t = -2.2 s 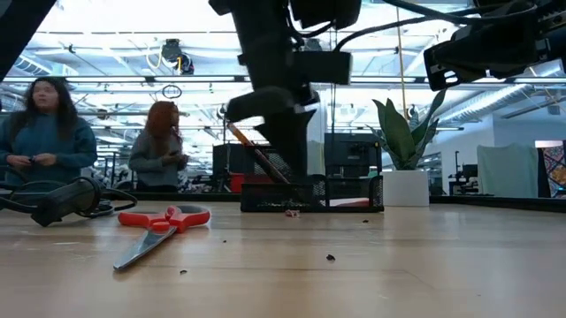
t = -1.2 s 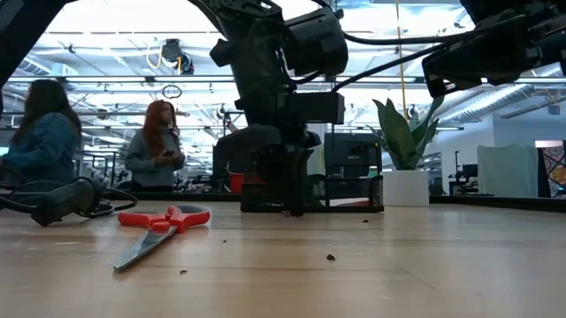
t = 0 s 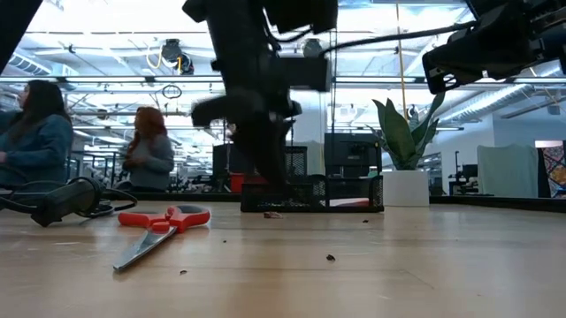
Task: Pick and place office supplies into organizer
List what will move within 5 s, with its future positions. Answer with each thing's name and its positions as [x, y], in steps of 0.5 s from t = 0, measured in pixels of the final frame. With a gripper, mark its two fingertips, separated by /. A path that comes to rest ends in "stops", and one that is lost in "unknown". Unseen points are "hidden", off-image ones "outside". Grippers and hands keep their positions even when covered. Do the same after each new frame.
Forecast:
robot's left gripper: [280, 189]/[279, 190] [290, 182]/[279, 186] [277, 202]/[258, 204] [277, 211]/[265, 213] [323, 158]/[312, 156] [288, 169]/[274, 169] [283, 171]/[270, 170] [282, 183]/[269, 179] [279, 202]/[265, 202] [271, 215]/[259, 213] [279, 221]/[267, 221]
robot's right gripper: [438, 54]/[435, 56] [441, 64]/[438, 66] [433, 69]/[431, 70] [426, 74]/[423, 75] [413, 93]/[410, 94] [420, 72]/[418, 73] [436, 69]/[434, 70] [439, 58]/[437, 59] [445, 49]/[443, 50] stops

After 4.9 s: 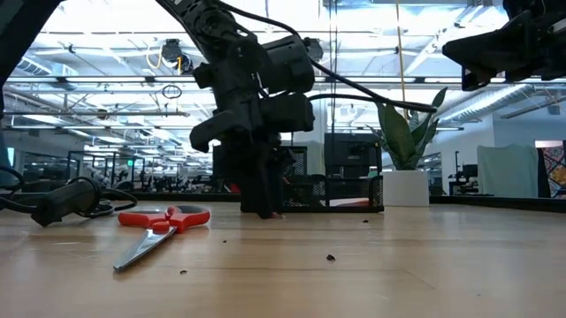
small pink paper clips: [274, 215] [275, 215] [279, 215] [288, 208] [280, 173] [278, 181] [276, 185] [274, 188] [277, 184] stops
robot's left gripper: [279, 221]/[267, 221] [277, 223]/[266, 223] [273, 224]/[269, 224] [283, 209]/[280, 209] [283, 165]/[281, 167] [274, 175]/[273, 177] [271, 174]/[271, 178] [269, 172]/[269, 179] [272, 173]/[271, 177] [268, 179]/[275, 178] [266, 178]/[275, 178]
robot's right gripper: [445, 50]/[443, 52] [445, 50]/[443, 52] [445, 50]/[443, 52] [445, 50]/[443, 52] [445, 50]/[443, 52] [444, 49]/[443, 51] [444, 49]/[443, 51] [445, 49]/[443, 51] [445, 49]/[443, 51] [445, 46]/[443, 47] [449, 38]/[447, 40]

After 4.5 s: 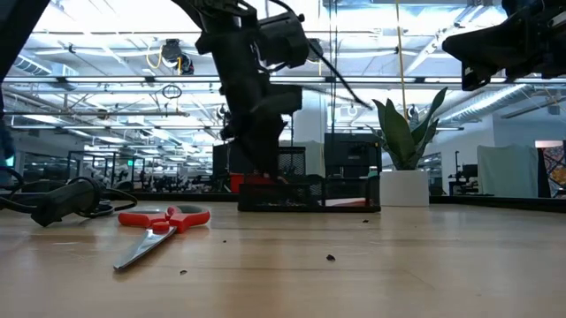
small pink paper clips: [278, 184] [278, 184] [276, 184] [273, 190] [275, 200] [277, 203] stops
robot's left gripper: [268, 179]/[275, 178] [266, 178]/[275, 178] [263, 176]/[276, 176] [260, 167]/[272, 172] [262, 178]/[270, 183] [256, 179]/[269, 185] [261, 118]/[269, 122] [271, 119]/[271, 120] [275, 153]/[275, 153] [276, 166]/[276, 166] [287, 136]/[289, 137]
robot's right gripper: [445, 46]/[443, 47] [449, 38]/[447, 40] [449, 36]/[447, 38] [449, 32]/[447, 34] [452, 27]/[450, 29] [452, 28]/[450, 29] [452, 29]/[450, 31] [452, 30]/[450, 31] [452, 34]/[450, 36] stops

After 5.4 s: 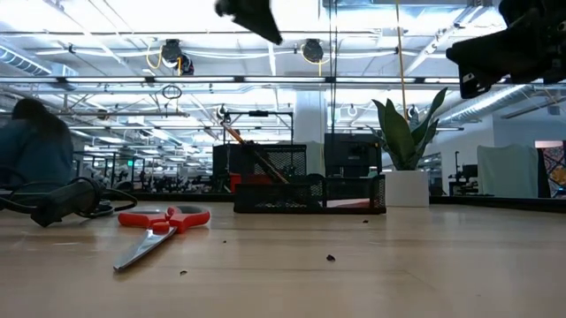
robot's left gripper: [280, 44]/[282, 44] [237, 90]/[237, 90] [181, 117]/[180, 117] [176, 131]/[174, 130] [170, 114]/[170, 114] [154, 112]/[153, 112] [152, 128]/[149, 126] [170, 151]/[170, 150] [171, 151]/[170, 151] [172, 151]/[171, 150] [177, 152]/[176, 151]
robot's right gripper: [452, 50]/[447, 53] [450, 63]/[445, 67] [451, 88]/[446, 91] [457, 61]/[451, 64] [445, 60]/[440, 65] [363, 26]/[349, 47] [246, 30]/[248, 63] [153, 105]/[168, 131] [101, 156]/[115, 172] [113, 186]/[120, 193] [155, 274]/[158, 276]

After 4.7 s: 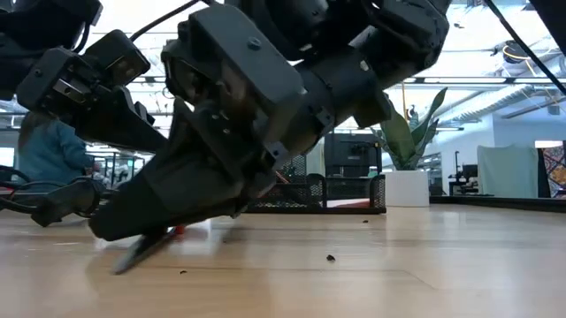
red-handled scissors: [159, 231] [179, 231] [194, 231] [204, 230] [203, 228] [188, 225] [190, 223] [190, 223] [162, 222] stops
robot's left gripper: [175, 150]/[174, 150] [175, 155]/[174, 154] [172, 161]/[171, 160] [172, 160]/[170, 159] [173, 156]/[172, 155] [174, 156]/[173, 156] [175, 157]/[172, 156] [172, 162]/[169, 161] [172, 163]/[169, 162] [170, 166]/[168, 165] [170, 167]/[167, 166]
robot's right gripper: [102, 221]/[107, 225] outside [309, 281]/[309, 281] [267, 194]/[267, 194] [258, 256]/[257, 255] [203, 236]/[205, 235] [191, 174]/[204, 178] [198, 225]/[211, 224] [204, 289]/[212, 283] [181, 229]/[187, 230] [194, 164]/[194, 164]

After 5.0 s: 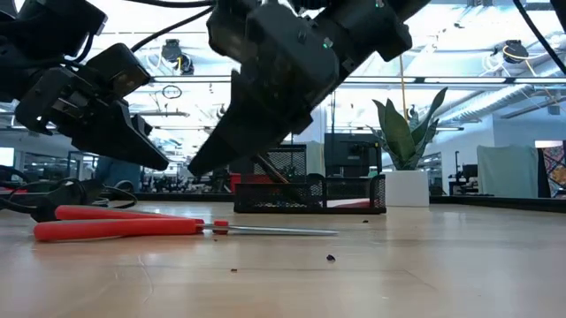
red-handled scissors: [159, 225] [151, 225] [142, 225] [149, 225] [216, 222] [275, 208] [296, 167] [295, 188] [293, 210] [293, 218] [293, 218]
robot's left gripper: [170, 167]/[167, 166] [175, 167]/[173, 166] [173, 168]/[171, 167] [172, 170]/[170, 169] [170, 173]/[168, 172] [169, 174]/[167, 172] [176, 163]/[174, 162] [176, 163]/[174, 162] [173, 164]/[171, 162] [178, 149]/[177, 148] [178, 157]/[177, 156]
robot's right gripper: [194, 164]/[194, 164] [144, 89]/[152, 106] [178, 201]/[182, 202] [238, 311]/[239, 303] [265, 316]/[269, 313] [371, 263]/[370, 259] [334, 175]/[332, 178] [330, 168]/[328, 170] [318, 163]/[318, 164] [287, 167]/[287, 169] [288, 206]/[290, 208]

